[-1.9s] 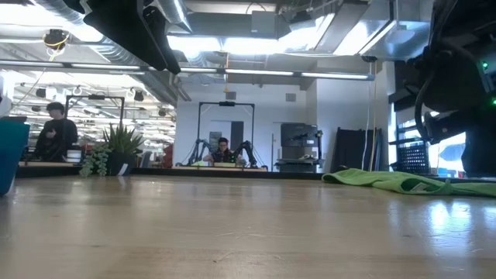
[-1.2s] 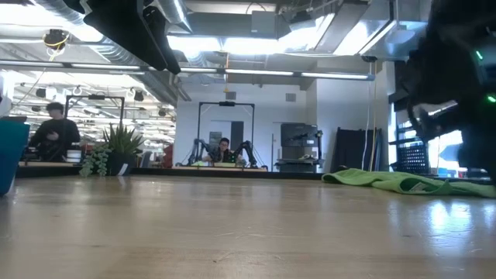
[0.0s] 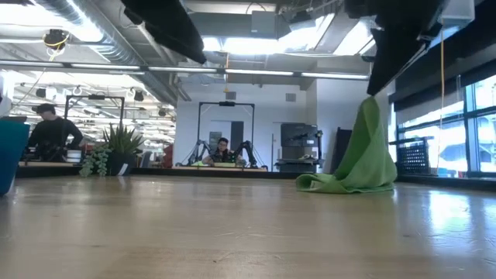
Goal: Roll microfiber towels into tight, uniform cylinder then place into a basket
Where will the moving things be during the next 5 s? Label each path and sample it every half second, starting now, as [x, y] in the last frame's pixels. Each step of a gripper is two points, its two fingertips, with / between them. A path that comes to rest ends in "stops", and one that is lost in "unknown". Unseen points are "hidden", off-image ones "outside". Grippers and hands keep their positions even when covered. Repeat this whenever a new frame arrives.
green microfiber towel: [361, 159] [366, 162] [362, 176] [359, 184] [359, 184] [359, 184] [359, 184] [364, 180] [359, 159] [354, 147] [355, 146]
robot's left gripper: [202, 61]/[199, 48] [221, 73]/[225, 66] [250, 96]/[261, 96] [255, 92]/[269, 89] [255, 93]/[269, 91] [254, 95]/[267, 94] [254, 95]/[267, 94] [254, 95]/[267, 94] [267, 95]/[281, 98] [306, 122]/[320, 141] [306, 123]/[331, 128]
robot's right gripper: [371, 94]/[371, 94] [402, 91]/[402, 91] [394, 86]/[394, 86] [400, 119]/[400, 119] [416, 170]/[410, 168] [404, 200]/[394, 193] [383, 193]/[377, 185] [381, 186]/[381, 185] [362, 101]/[362, 101] [351, 77]/[351, 77] [348, 75]/[348, 74]

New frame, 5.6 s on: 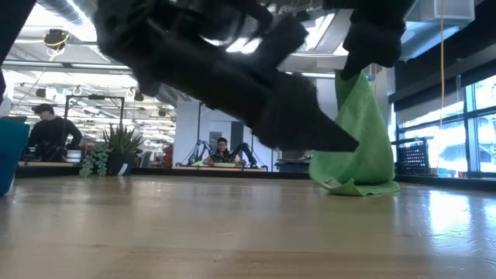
green microfiber towel: [356, 146] [357, 146] [357, 146] [357, 146] [356, 144] [350, 133] [315, 102] [326, 95] [376, 119] [367, 124] [367, 124]
robot's left gripper: [334, 131]/[353, 139] [343, 155]/[362, 169] [338, 176]/[356, 191] [338, 183]/[349, 192] [334, 192]/[334, 192] [308, 153]/[308, 153] [253, 43]/[253, 43] [221, 10]/[221, 10] [237, 21]/[237, 21] [257, 45]/[257, 44] [305, 76]/[308, 72]
robot's right gripper: [345, 78]/[345, 78] [344, 77]/[344, 77] [344, 76]/[344, 76] [343, 76]/[344, 76] [343, 76]/[343, 76] [352, 53]/[352, 53] [361, 33]/[361, 33] [358, 11]/[358, 11] [356, 9]/[356, 9] stops

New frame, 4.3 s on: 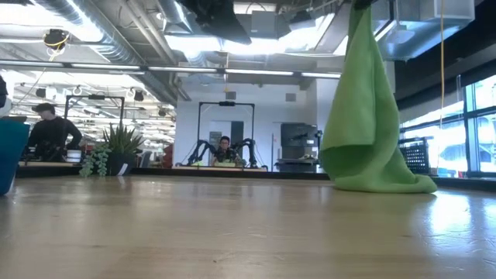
green microfiber towel: [367, 124] [367, 124] [367, 124] [365, 123] [356, 118] [350, 116] [346, 115] stops
robot's left gripper: [249, 40]/[249, 40] [280, 57]/[281, 56] [338, 111]/[348, 102] [334, 129]/[343, 119] [330, 136]/[339, 126] [330, 132]/[339, 122] [325, 79]/[333, 72] [307, 74]/[313, 73] [311, 90]/[318, 90] [315, 110]/[322, 111] [305, 136]/[311, 137]
robot's right gripper: [356, 9]/[356, 9] [354, 8]/[355, 8] [353, 7]/[354, 7] [350, 3]/[350, 3] outside outside stops

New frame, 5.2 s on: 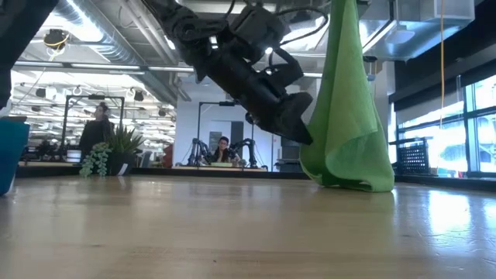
green microfiber towel: [346, 115] [346, 115] [336, 107] [308, 103] [279, 99] [268, 101] [264, 114] [262, 128] [257, 138] [252, 157] [248, 170]
robot's left gripper: [303, 137]/[310, 138] [306, 142]/[306, 142] [288, 101]/[288, 101] [244, 36]/[244, 36] [229, 41]/[229, 41] [224, 41]/[224, 41] [219, 58]/[219, 58] [202, 60]/[202, 60] [183, 74]/[183, 74] [148, 154]/[148, 154] [122, 181]/[122, 181]
robot's right gripper: outside outside outside outside [340, 25]/[341, 25] [326, 46]/[327, 46] [329, 82]/[329, 82] [338, 106]/[339, 106] [357, 123]/[357, 123] [373, 139]/[373, 139] [379, 178]/[379, 178]

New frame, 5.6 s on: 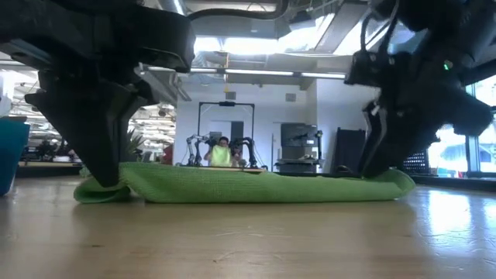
robot's right gripper: [364, 176]/[358, 171] [287, 137]/[286, 132] [276, 188]/[276, 178] [260, 173]/[260, 164] [256, 188]/[257, 177] [251, 179]/[253, 168] [255, 183]/[257, 174] [255, 184]/[256, 176] [258, 182]/[258, 181] [257, 162]/[258, 161] [287, 153]/[288, 152]

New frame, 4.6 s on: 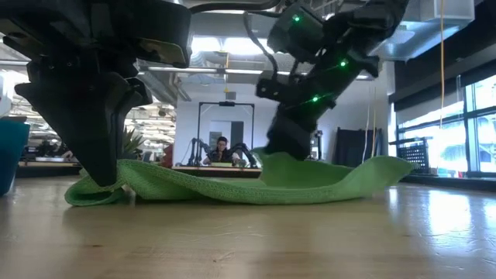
green microfiber towel: [245, 182] [246, 184] [246, 188] [246, 189] [245, 190] [255, 190] [280, 189] [293, 189] stops
robot's left gripper: [107, 182]/[107, 182] [108, 182]/[108, 182] [108, 182]/[108, 182] [116, 181]/[116, 181] [96, 183]/[87, 183] [132, 114]/[129, 111] [141, 120]/[141, 120] [177, 127]/[182, 127] [165, 154]/[169, 155] [180, 160]/[185, 160] [178, 174]/[181, 175]
robot's right gripper: [265, 152]/[265, 152] [287, 156]/[288, 155] [285, 155]/[290, 149] [284, 139]/[286, 134] [298, 148]/[296, 144] [329, 198]/[324, 192] [373, 196]/[368, 186] [373, 156]/[371, 148] [367, 120]/[365, 118] stops

